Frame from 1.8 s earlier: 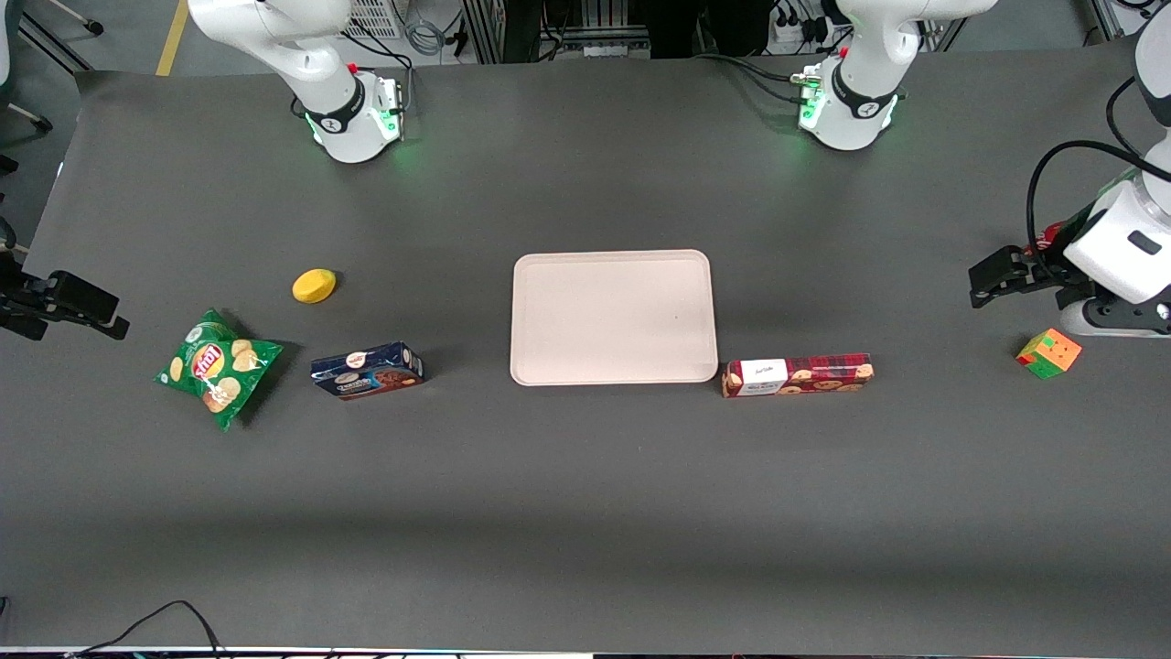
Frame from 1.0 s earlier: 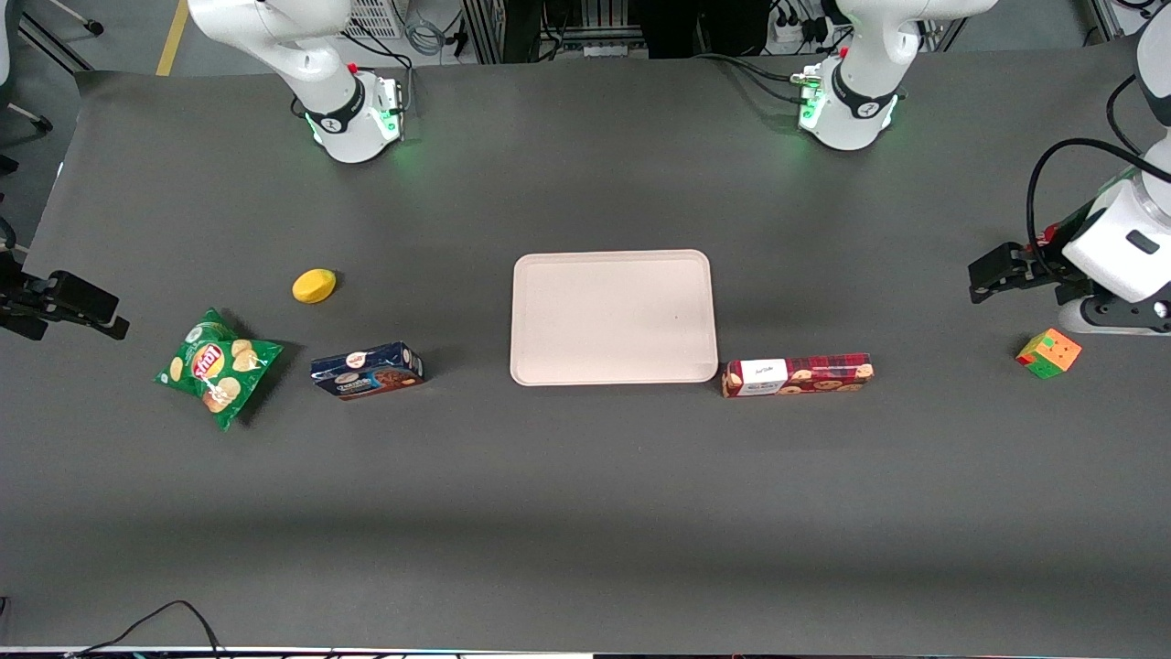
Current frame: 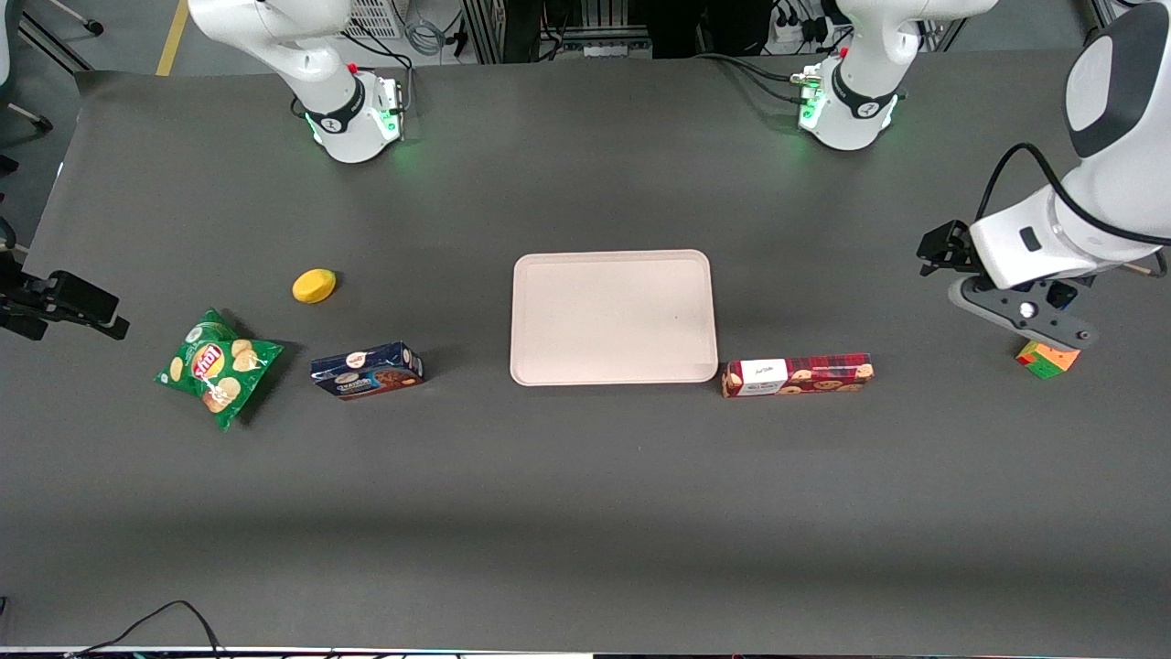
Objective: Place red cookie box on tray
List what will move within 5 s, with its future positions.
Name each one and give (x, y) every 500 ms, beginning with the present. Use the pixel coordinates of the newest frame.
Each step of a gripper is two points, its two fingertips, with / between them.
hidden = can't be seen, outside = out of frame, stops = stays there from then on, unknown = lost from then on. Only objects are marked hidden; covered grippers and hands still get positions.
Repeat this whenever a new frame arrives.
gripper: (928, 270)/(996, 302) (901, 295)/(945, 350) (863, 312)/(895, 366) (834, 324)/(862, 374) (812, 333)/(836, 381) (794, 338)/(814, 385) (784, 331)/(800, 378) (795, 334)/(809, 381) (794, 337)/(808, 383) (789, 341)/(803, 386) (793, 359)/(800, 381)

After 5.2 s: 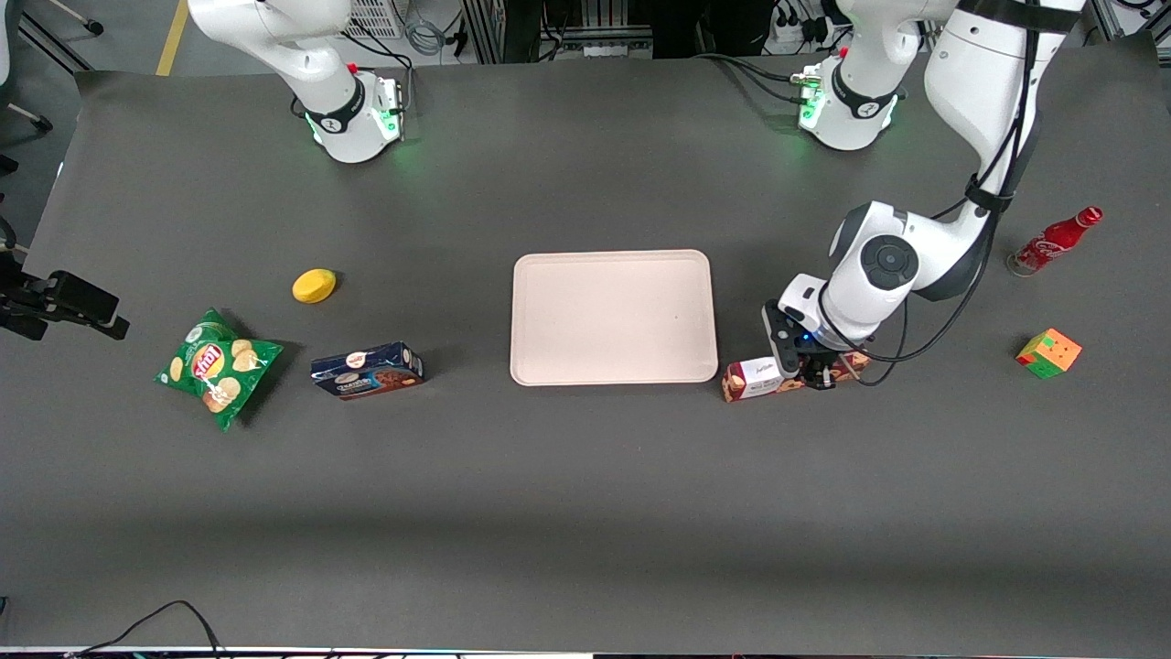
red cookie box: (796, 375) (819, 393) (872, 383) (840, 353) (795, 322) (751, 301) (727, 293) (704, 284) (692, 287) (690, 300) (686, 314)
gripper: (794, 367)/(798, 379) (817, 385)/(821, 398) (876, 376)/(882, 390) (851, 351)/(862, 364) (774, 311)/(789, 315) (724, 296)/(738, 296) (686, 280)/(699, 280) (680, 274)/(692, 274) (678, 284)/(689, 284) (678, 296)/(689, 296) (675, 311)/(686, 311)

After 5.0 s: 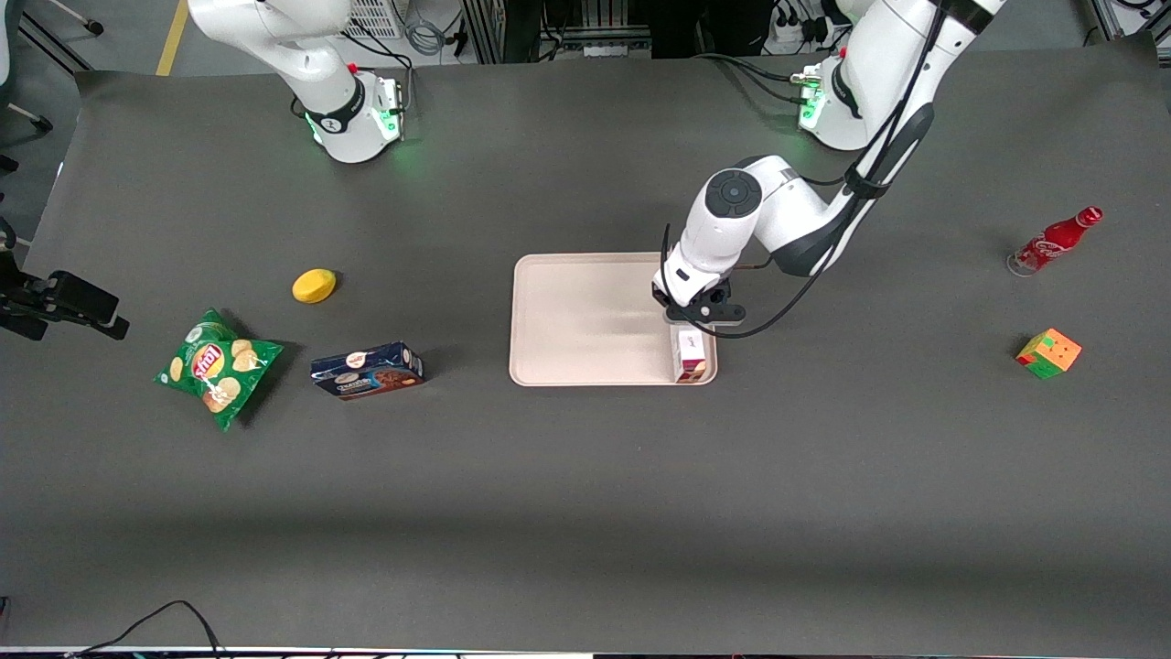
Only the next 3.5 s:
gripper: (674, 311)/(686, 311) (662, 313)/(703, 314) (678, 327)/(730, 328) (755, 327)/(818, 338) (919, 319)/(996, 325) (993, 294)/(1077, 294) (974, 286)/(1053, 287) (976, 267)/(1053, 268)

